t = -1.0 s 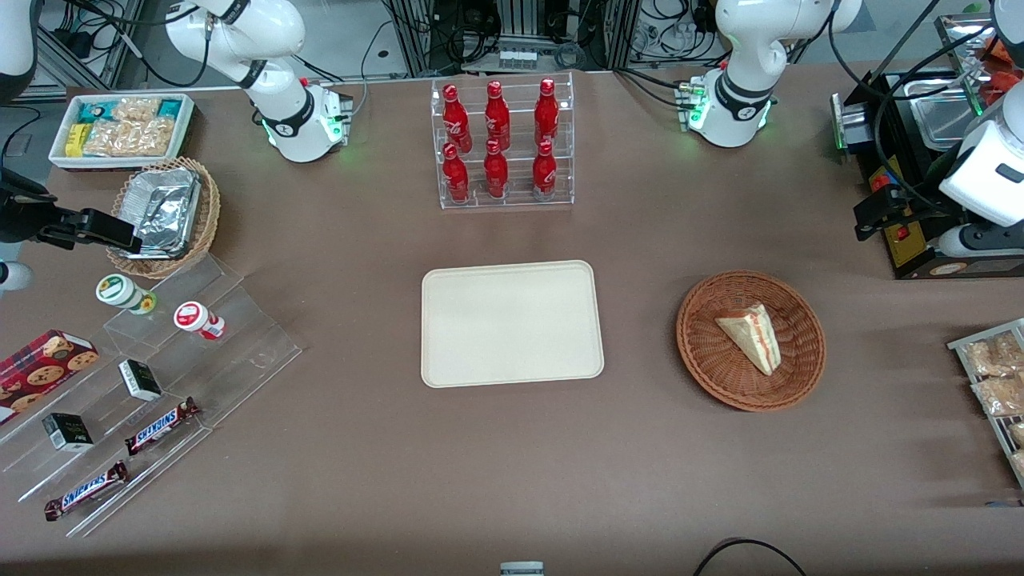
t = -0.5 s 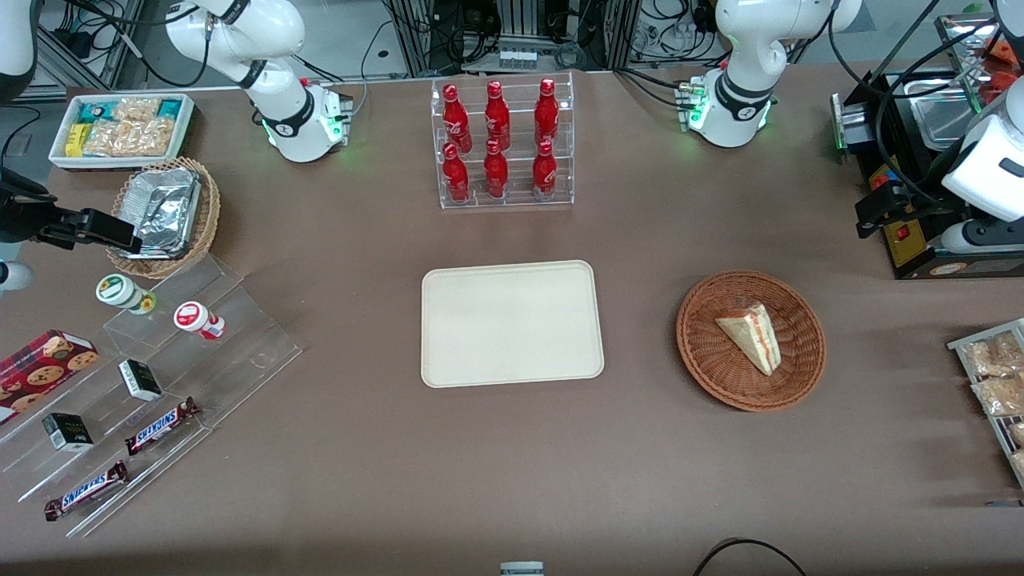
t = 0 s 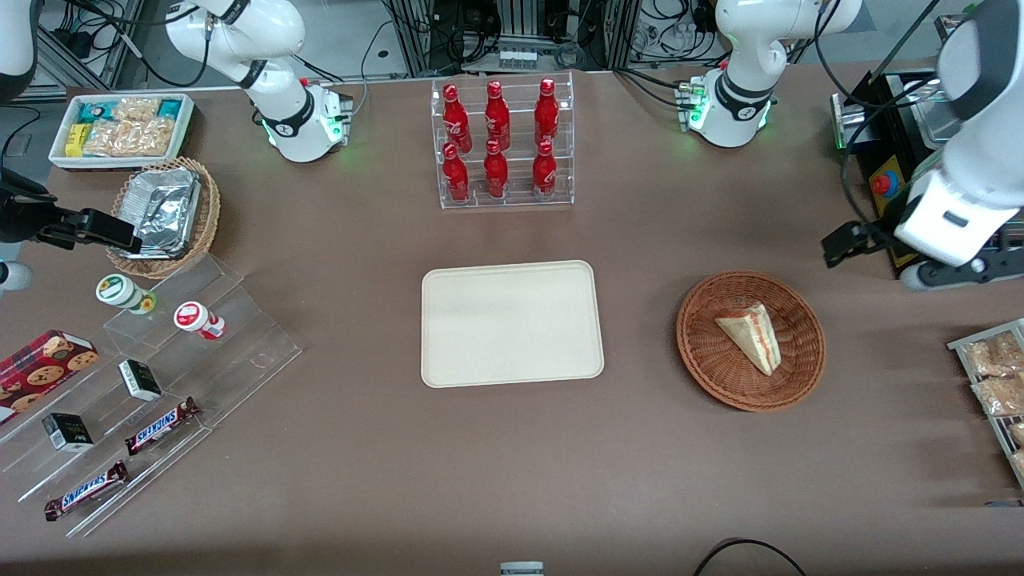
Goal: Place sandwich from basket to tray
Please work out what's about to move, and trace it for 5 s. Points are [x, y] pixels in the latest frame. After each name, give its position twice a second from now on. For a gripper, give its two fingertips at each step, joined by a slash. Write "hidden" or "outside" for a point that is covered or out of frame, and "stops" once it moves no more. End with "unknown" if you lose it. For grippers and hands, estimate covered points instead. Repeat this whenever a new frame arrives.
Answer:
triangular sandwich: [752, 338] [752, 338] [752, 338] [752, 338] [752, 338] [753, 337] [762, 333] [727, 318] [648, 309] [560, 302] [519, 306]
gripper: [830, 263]/[892, 252] [788, 301]/[835, 282] [756, 311]/[793, 287] [742, 319]/[777, 296] [737, 325]/[771, 302] [735, 329]/[762, 310] [751, 321]/[761, 314] [728, 295]/[735, 292] [620, 274]/[628, 272] [540, 277]/[548, 276] [514, 285]/[521, 284]

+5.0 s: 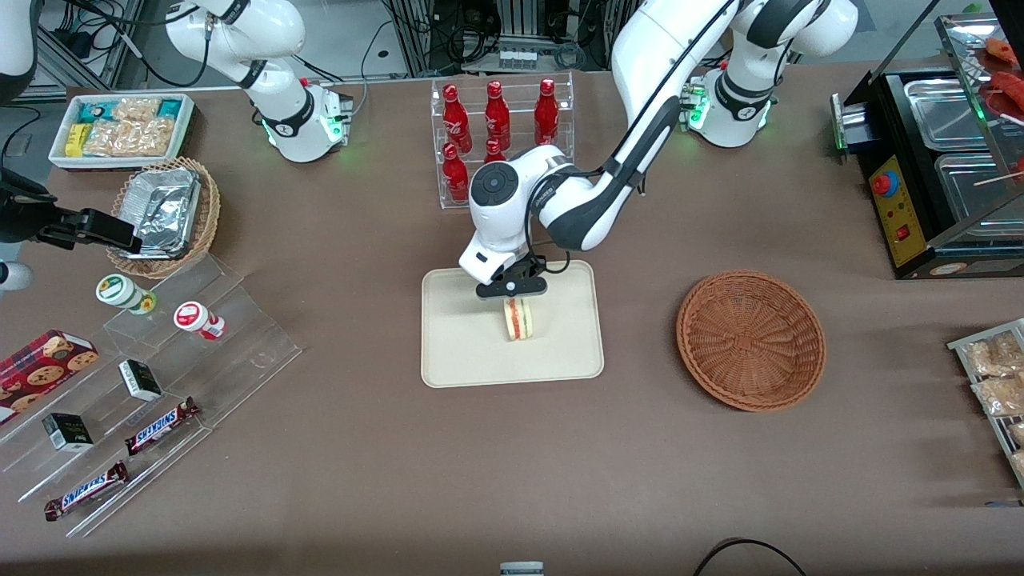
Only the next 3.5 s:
gripper: [513, 286]/[519, 285] [511, 291]/[517, 291] [493, 296]/[522, 293] [500, 293]/[546, 279] [586, 282]/[636, 259] [706, 264]/[764, 246] [820, 236]/[886, 230] [873, 226]/[942, 224]

